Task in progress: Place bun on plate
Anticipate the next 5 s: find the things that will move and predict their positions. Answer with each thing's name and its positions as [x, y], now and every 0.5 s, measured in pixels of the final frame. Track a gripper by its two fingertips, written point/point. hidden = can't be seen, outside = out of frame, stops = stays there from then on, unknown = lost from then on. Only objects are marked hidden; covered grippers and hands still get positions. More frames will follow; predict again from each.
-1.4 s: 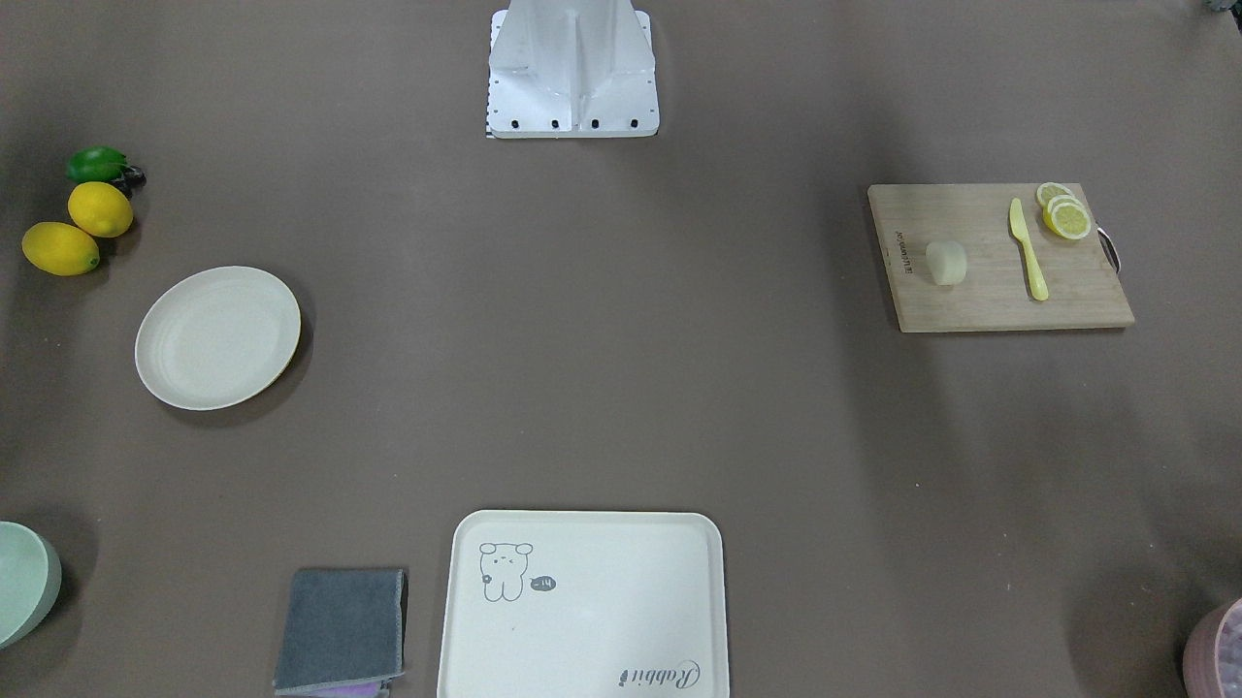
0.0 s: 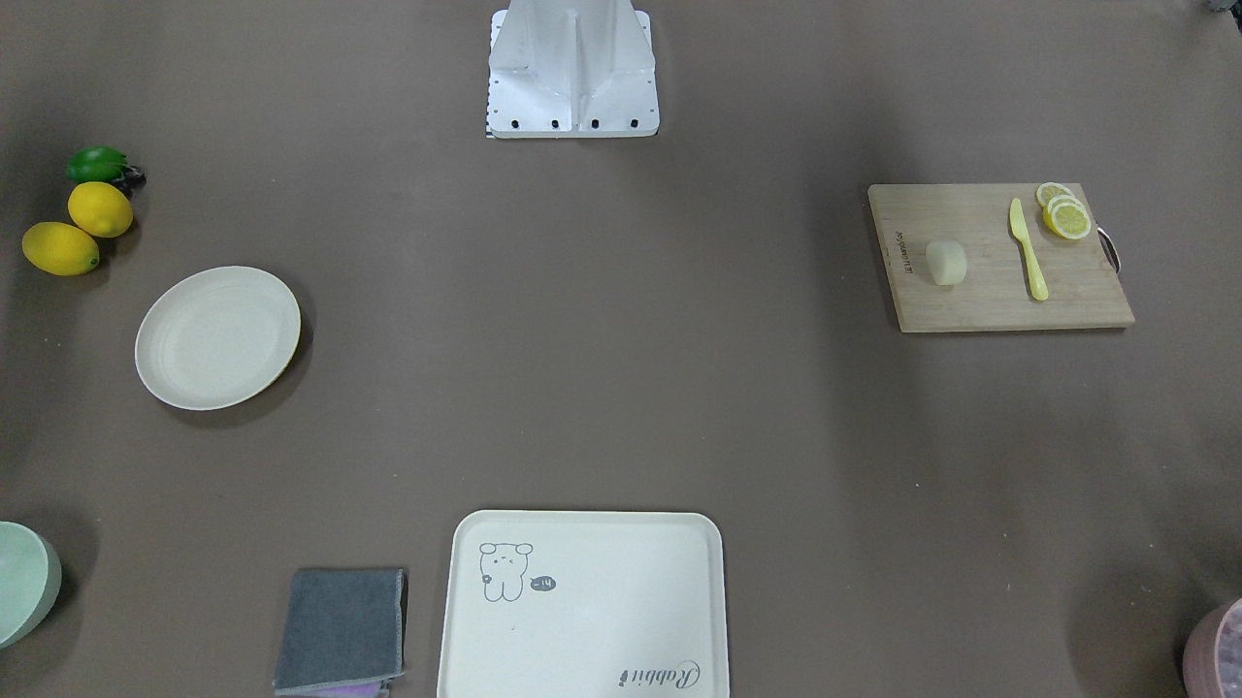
round cream plate: [217, 337] [217, 337] [217, 337] [217, 337] [217, 337] [222, 338] [234, 341] [255, 342] [405, 319] [548, 297] [566, 294]
robot's left gripper: outside outside outside outside outside outside outside outside outside/[1196, 227] [1108, 264]/[1045, 255] [1004, 267]/[945, 262]
robot's right gripper: outside outside outside outside [70, 341]/outside [152, 360]/[91, 375] [169, 358]/[133, 367] [179, 356]/[175, 357] [323, 329]/[320, 329] [482, 295]/[479, 295] [522, 285]/[519, 286]

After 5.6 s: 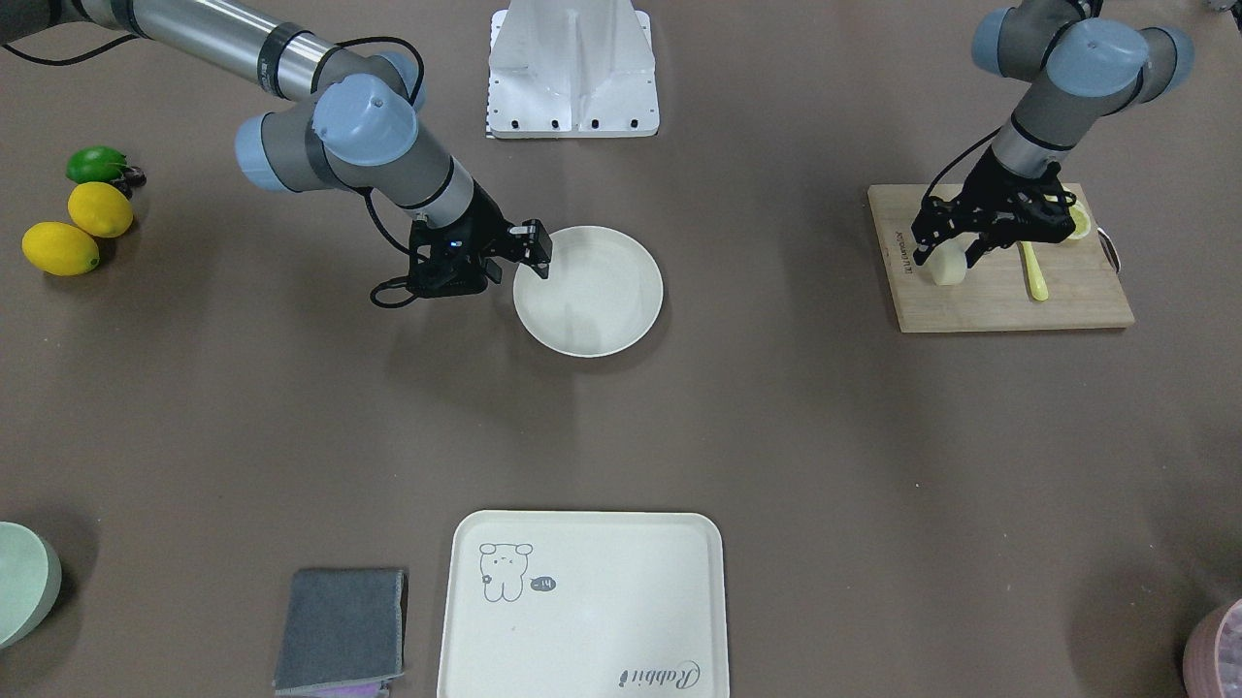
pale bun: [945, 262] [948, 262] [874, 268] [785, 276] [706, 282] [656, 284] [607, 286] [590, 288] stops
robot's left gripper: [968, 265]/[919, 262] [967, 266]/[932, 265] [951, 265]/[933, 264] [866, 281]/[847, 279] [690, 277]/[669, 276] [613, 276]/[591, 275] [605, 279]/[578, 277] [631, 279]/[568, 275] [792, 331]/[719, 329] [1062, 369]/[977, 362] outside
robot's right gripper: [548, 274]/[505, 279] [552, 273]/[492, 280] [546, 278]/[486, 284] [488, 297]/[427, 301] [362, 331]/[300, 336] [331, 336]/[270, 340] [334, 334]/[273, 339] [270, 352]/[209, 354] [16, 384]/outside outside outside

